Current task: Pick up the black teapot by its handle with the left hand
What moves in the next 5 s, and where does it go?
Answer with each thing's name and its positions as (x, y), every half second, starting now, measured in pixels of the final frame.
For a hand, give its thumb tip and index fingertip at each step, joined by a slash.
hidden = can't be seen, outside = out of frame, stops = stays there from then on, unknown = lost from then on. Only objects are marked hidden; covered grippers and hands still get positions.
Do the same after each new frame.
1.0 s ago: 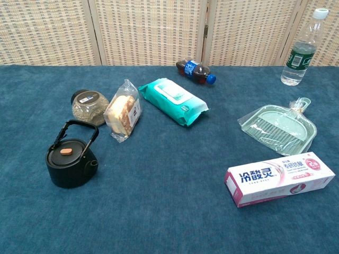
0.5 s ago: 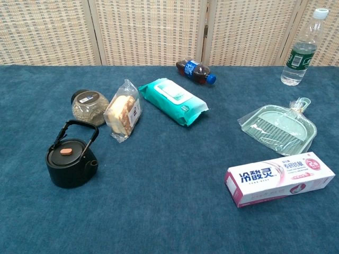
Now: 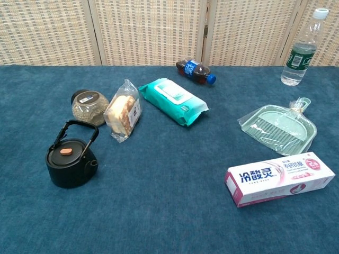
black teapot: (71, 159) (71, 159) (71, 159) (72, 160) (72, 160) (69, 164) (68, 166) stops
left robot hand: outside (37, 89)/(45, 99) (61, 99)/(63, 112) (79, 107)/(79, 120) (80, 105)/(81, 120) (53, 108)/(57, 123) (44, 134)/(43, 142) (55, 154)/(47, 157) (65, 173)/(53, 171) (74, 180)/(58, 177) (73, 187)/(58, 179)

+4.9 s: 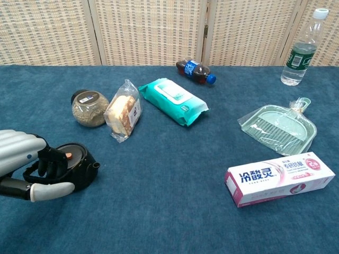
black teapot: (68, 168) (66, 169) (65, 170) (64, 171) (68, 168) (57, 170) (53, 150) (54, 135) (62, 130) (69, 126) (70, 122)
left robot hand: (74, 187)/(59, 179) (66, 191)/(51, 180) (65, 197)/(48, 182) (69, 195)/(48, 179) (86, 147)/(65, 156) (91, 130)/(64, 139) (90, 116)/(61, 116) (90, 102)/(62, 100) (94, 99)/(70, 97) (99, 105)/(80, 101) (102, 108)/(85, 104)

